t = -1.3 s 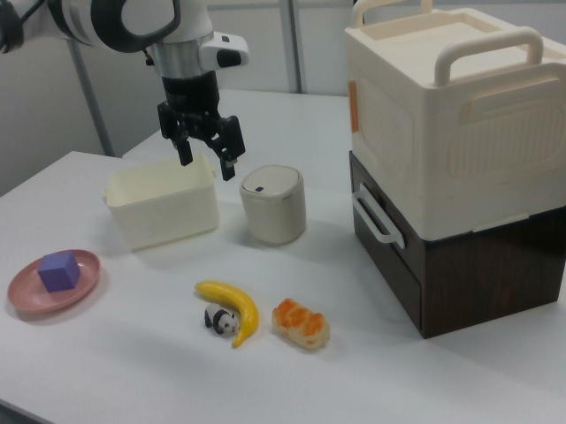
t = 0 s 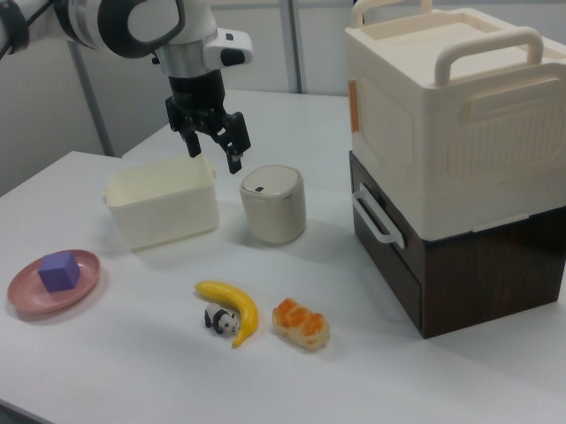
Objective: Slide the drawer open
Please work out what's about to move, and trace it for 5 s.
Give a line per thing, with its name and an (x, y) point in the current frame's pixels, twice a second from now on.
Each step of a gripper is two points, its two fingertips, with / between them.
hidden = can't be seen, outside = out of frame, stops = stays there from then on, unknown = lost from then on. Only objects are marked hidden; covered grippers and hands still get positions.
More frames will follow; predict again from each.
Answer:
wooden drawer with white handle: (387, 223) (387, 223) (387, 223) (387, 223) (387, 223) (387, 223) (387, 223) (385, 224) (383, 225) (377, 228) (370, 231)
gripper: (236, 170)/(199, 156) (237, 173)/(200, 160) (289, 197)/(242, 193) (336, 197)/(288, 207) (371, 204)/(326, 220) (385, 223)/(340, 239) (388, 232)/(344, 247) (377, 233)/(333, 245) (368, 231)/(325, 243) (350, 233)/(307, 242) (331, 237)/(288, 245)

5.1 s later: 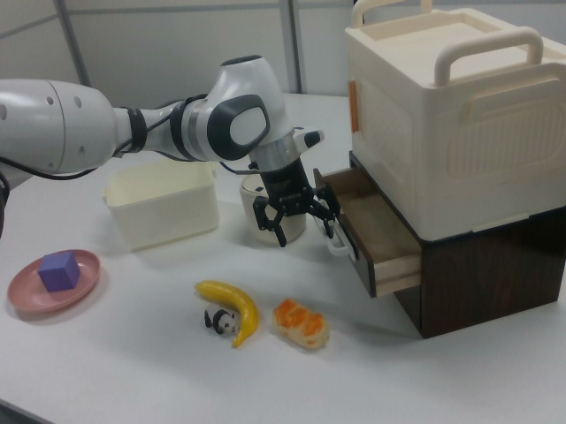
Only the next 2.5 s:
gripper: (330, 237)/(287, 245) (316, 242)/(272, 248) (314, 227)/(271, 228) (314, 199)/(271, 193) (272, 190)/(238, 173) (231, 172)/(198, 154)

